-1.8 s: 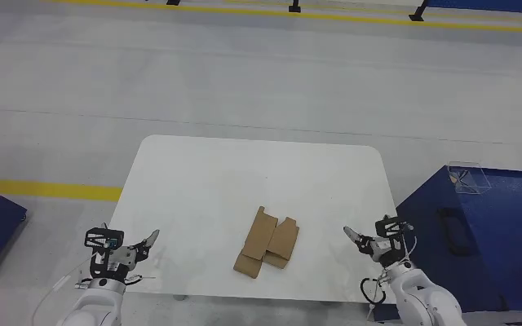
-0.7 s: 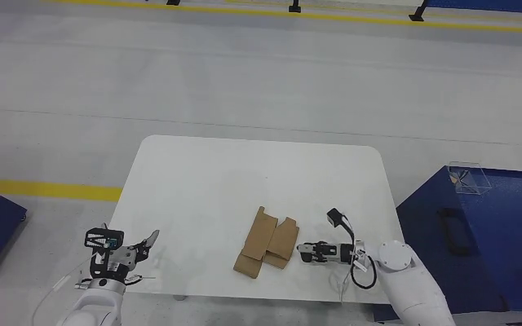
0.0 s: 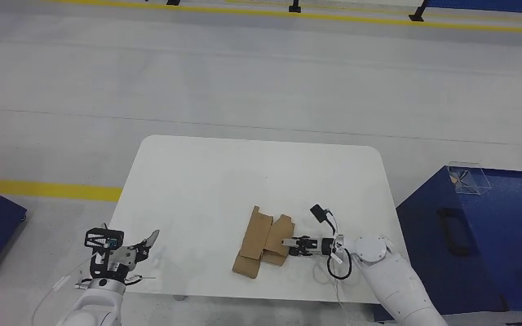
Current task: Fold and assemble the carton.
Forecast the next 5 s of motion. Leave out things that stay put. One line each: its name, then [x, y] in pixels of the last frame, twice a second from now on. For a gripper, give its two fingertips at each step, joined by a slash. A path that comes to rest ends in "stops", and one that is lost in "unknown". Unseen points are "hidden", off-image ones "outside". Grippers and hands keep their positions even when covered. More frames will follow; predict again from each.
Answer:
brown cardboard carton: [262, 241] [259, 237] [267, 204] [276, 187] [282, 192] [291, 187] [311, 176] [312, 155] [326, 153] [325, 163] [302, 169]
robot's right gripper: [282, 241]/[290, 247] [279, 233]/[279, 234] [281, 193]/[281, 193] [311, 199]/[311, 199] [317, 202]/[316, 202] [317, 201]/[316, 201] [367, 184]/[367, 184] [309, 180]/[309, 180] [370, 160]/[369, 160] [341, 185]/[341, 184] [332, 190]/[331, 190]

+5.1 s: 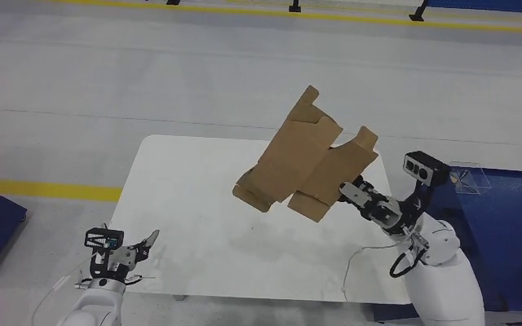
brown cardboard carton: [308, 159] [360, 125] [279, 168] [284, 176] [290, 184] [295, 192] [294, 187] [292, 182] [312, 171] [322, 184] [287, 226]
robot's right gripper: [339, 185]/[339, 185] [395, 157]/[395, 156] [320, 186]/[320, 185] [299, 216]/[299, 216] [400, 193]/[401, 192] [333, 215]/[332, 215] [357, 200]/[356, 200] [360, 168]/[359, 168] [333, 185]/[332, 186] [366, 205]/[365, 205] [317, 235]/[316, 236]

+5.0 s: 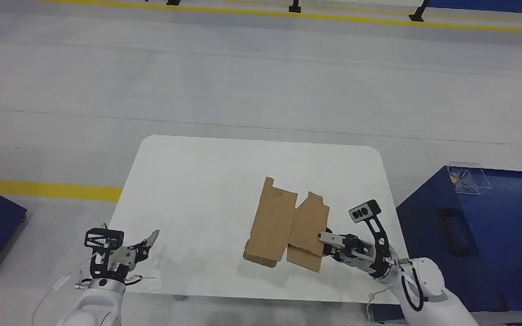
brown cardboard carton: [287, 226] [273, 239] [247, 267] [236, 268] [228, 270] [239, 231] [261, 227] [267, 235] [256, 223] [269, 248] [263, 287]
robot's left gripper: [106, 226]/[159, 232] [135, 228]/[174, 229] [205, 268]/[206, 251] [219, 274]/[221, 262] [216, 266]/[216, 265] [222, 230]/[222, 230] [250, 224]/[249, 223] [253, 232]/[253, 231] [237, 223]/[210, 208] [205, 210]/[155, 193] [252, 246]/[231, 217]
robot's right gripper: [317, 235]/[316, 236] [299, 244]/[299, 244] [274, 268]/[274, 268] [261, 269]/[261, 269] [261, 263]/[257, 269] [297, 247]/[283, 235] [293, 266]/[287, 238] [270, 252]/[271, 249] [280, 249]/[279, 248] [284, 255]/[284, 255] [275, 294]/[275, 293]

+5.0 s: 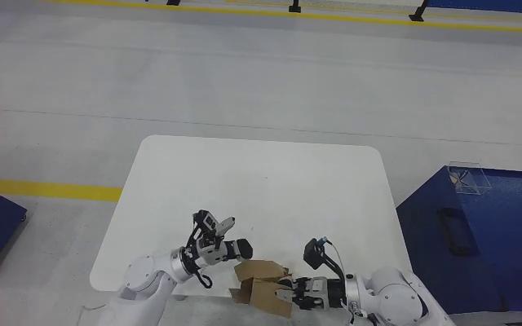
brown cardboard carton: [263, 287] [264, 286] [267, 282] [274, 272] [276, 270] [271, 275] [261, 273] [258, 267] [266, 248] [270, 235] [273, 228]
robot's left gripper: [252, 246]/[231, 217] [260, 258]/[248, 227] [243, 243]/[232, 220] [227, 253]/[249, 257] [227, 257]/[259, 265] [234, 261]/[264, 272] [253, 261]/[253, 261] [255, 252]/[256, 252] [268, 263]/[268, 263] [278, 260]/[278, 259] [282, 242]/[282, 242]
robot's right gripper: [275, 294]/[275, 293] [280, 282]/[280, 281] [286, 274]/[286, 274] [302, 264]/[302, 264] [293, 277]/[293, 277] [288, 279]/[288, 279] [288, 272]/[289, 268] [300, 280]/[304, 251] [319, 244]/[325, 225] [322, 243]/[329, 228] [317, 232]/[333, 220]

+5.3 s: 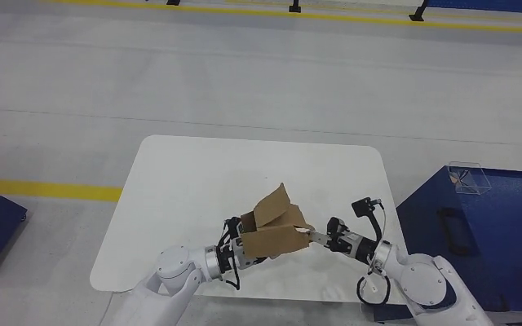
brown cardboard carton: [274, 227] [275, 228] [276, 228] [277, 229] [278, 236] [279, 242] [279, 239] [280, 236] [279, 238] [278, 243] [277, 242]
robot's left gripper: [283, 240]/[283, 239] [285, 242]/[284, 241] [281, 236]/[281, 236] [284, 241]/[284, 240] [287, 252]/[287, 252] [287, 254]/[287, 254] [285, 247]/[285, 247] [286, 247]/[286, 246] [287, 251]/[287, 251] [285, 254]/[285, 253] [282, 249]/[282, 249]
robot's right gripper: [308, 235]/[328, 225] [289, 244]/[311, 233] [302, 241]/[318, 228] [299, 243]/[317, 229] [306, 235]/[325, 225] [298, 233]/[316, 224] [309, 226]/[324, 220] [324, 216]/[334, 211] [297, 232]/[314, 226] [292, 236]/[307, 229] [291, 234]/[306, 228]

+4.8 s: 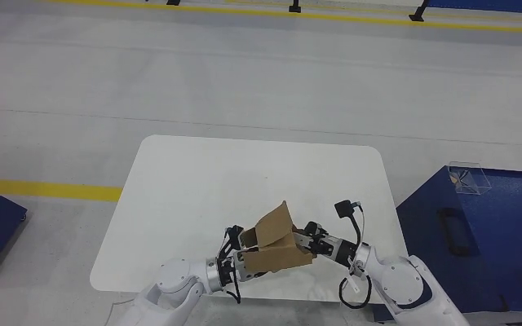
brown cardboard carton: [277, 244] [277, 240] [277, 236] [272, 231] [271, 228] [271, 229] [271, 229] [270, 230] [268, 228] [265, 228] [264, 230]
robot's left gripper: [284, 253]/[284, 252] [283, 249]/[283, 249] [282, 245]/[282, 245] [274, 235]/[274, 234] [279, 239]/[279, 238] [279, 238]/[279, 238] [277, 236]/[277, 236] [278, 241]/[278, 240] [275, 235]/[275, 235] stops
robot's right gripper: [290, 236]/[305, 229] [293, 234]/[307, 227] [299, 230]/[312, 225] [317, 237]/[335, 230] [293, 240]/[314, 233] [287, 236]/[308, 229] [299, 219]/[323, 214] [294, 209]/[328, 203] [281, 217]/[320, 205] [272, 222]/[312, 207] [270, 223]/[310, 210]

